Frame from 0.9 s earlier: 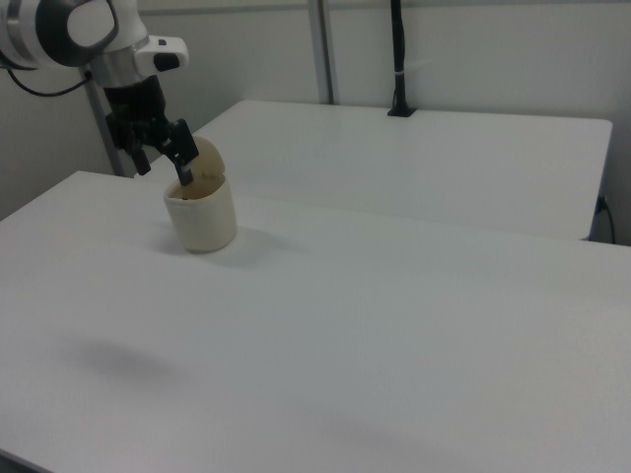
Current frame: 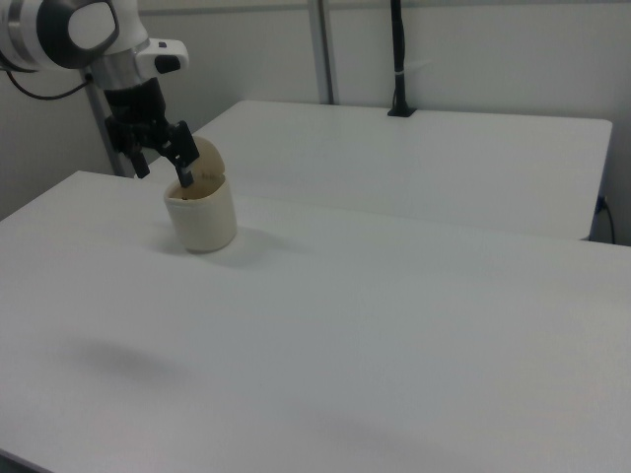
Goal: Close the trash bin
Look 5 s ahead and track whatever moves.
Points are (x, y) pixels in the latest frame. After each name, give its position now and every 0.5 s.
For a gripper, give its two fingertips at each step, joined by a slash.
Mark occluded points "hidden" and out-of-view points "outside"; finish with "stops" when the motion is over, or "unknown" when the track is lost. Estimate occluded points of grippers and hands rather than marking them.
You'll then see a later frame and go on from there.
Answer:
cream trash bin with hinged lid: (201, 200) (201, 200) (201, 200) (201, 200) (201, 200) (201, 200) (203, 200) (205, 201) (205, 205) (204, 210) (205, 212)
gripper: (188, 184)/(148, 176) (207, 188)/(167, 186) (198, 157)/(191, 153) (193, 130)/(193, 129) (194, 115)/(194, 115) (198, 132)/(198, 132) (195, 135)/(195, 135) (196, 146)/(196, 146) (201, 167)/(201, 167) (202, 187)/(202, 187) (201, 192)/(201, 192)

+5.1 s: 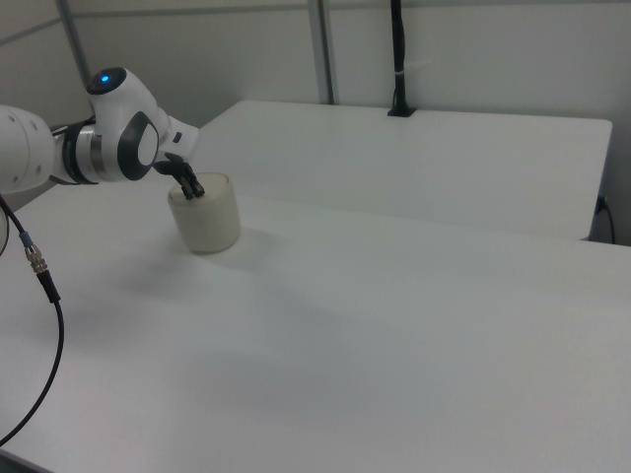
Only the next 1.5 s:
gripper: (200, 193)/(200, 193) (200, 193)/(200, 193) (185, 187)/(180, 174) (159, 185)/(141, 166)

